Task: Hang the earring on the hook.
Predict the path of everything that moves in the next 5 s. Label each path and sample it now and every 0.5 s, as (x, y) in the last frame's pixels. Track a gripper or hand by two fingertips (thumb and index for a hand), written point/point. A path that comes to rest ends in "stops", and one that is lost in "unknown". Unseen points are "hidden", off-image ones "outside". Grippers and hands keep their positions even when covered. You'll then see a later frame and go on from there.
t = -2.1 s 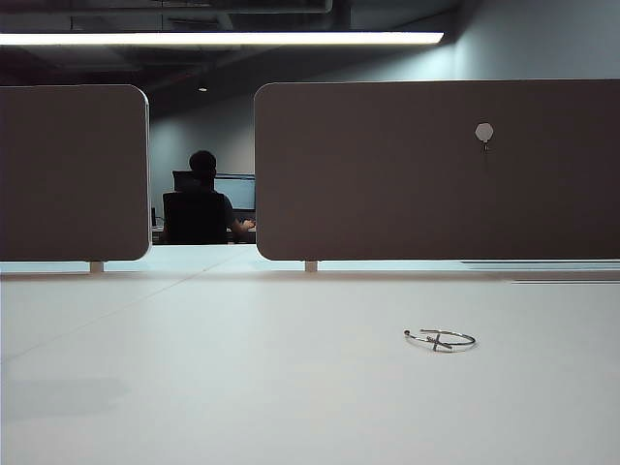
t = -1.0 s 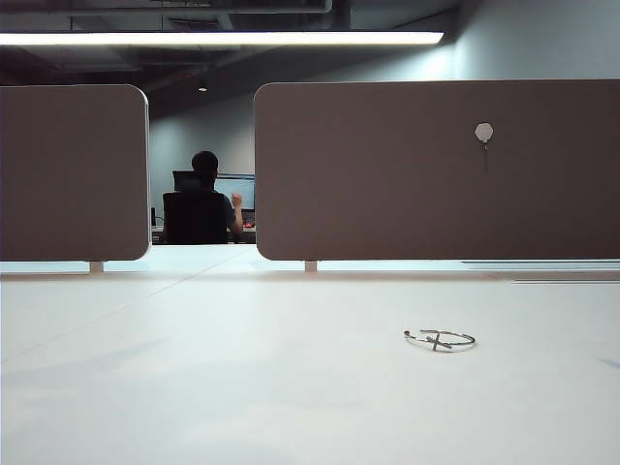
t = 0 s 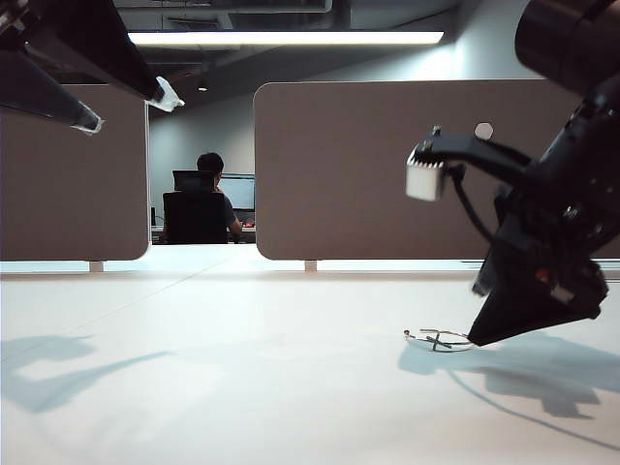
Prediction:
silver hoop earring: (440, 340) (440, 340) (440, 339) (435, 323) (424, 294) hidden (463, 86) hidden hidden hidden (487, 164)
hand on the right: (216, 190)/(217, 187) (216, 190)/(217, 187) outside (216, 190)/(217, 187) (220, 190)/(221, 187) (233, 189)/(233, 185) outside outside (232, 189)/(235, 185) stops
robot's left gripper: (101, 122)/(161, 96) (103, 138)/(164, 101) (103, 139)/(163, 102) (101, 142)/(162, 105) (103, 139)/(163, 102) (153, 19)/outside (235, 65)/(291, 41) (229, 99)/(283, 84) (229, 106)/(283, 91) (240, 99)/(292, 81) (257, 96)/(309, 75)
robot's right gripper: (466, 338)/(473, 290) (438, 356)/(445, 316) (449, 360)/(450, 343) (443, 359)/(443, 356) (340, 158)/(342, 158) outside (452, 83)/(454, 84) (491, 134)/(493, 135) (471, 149)/(473, 150) (471, 158)/(473, 159) (461, 158)/(482, 164)

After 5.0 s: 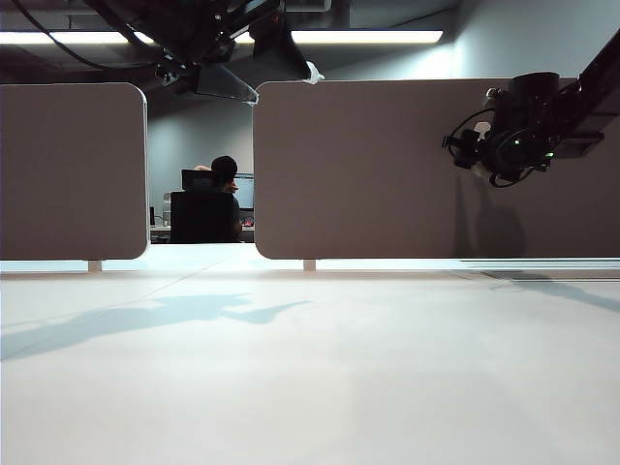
robot's left gripper: (257, 96)/(309, 75) (255, 101)/(307, 81) (246, 74)/(299, 47) outside outside outside outside outside outside outside outside
robot's right gripper: (460, 158)/(483, 164) (458, 152)/(482, 157) (473, 140)/(496, 143) (491, 1)/(492, 2) outside outside (617, 84)/(618, 85) outside outside outside outside

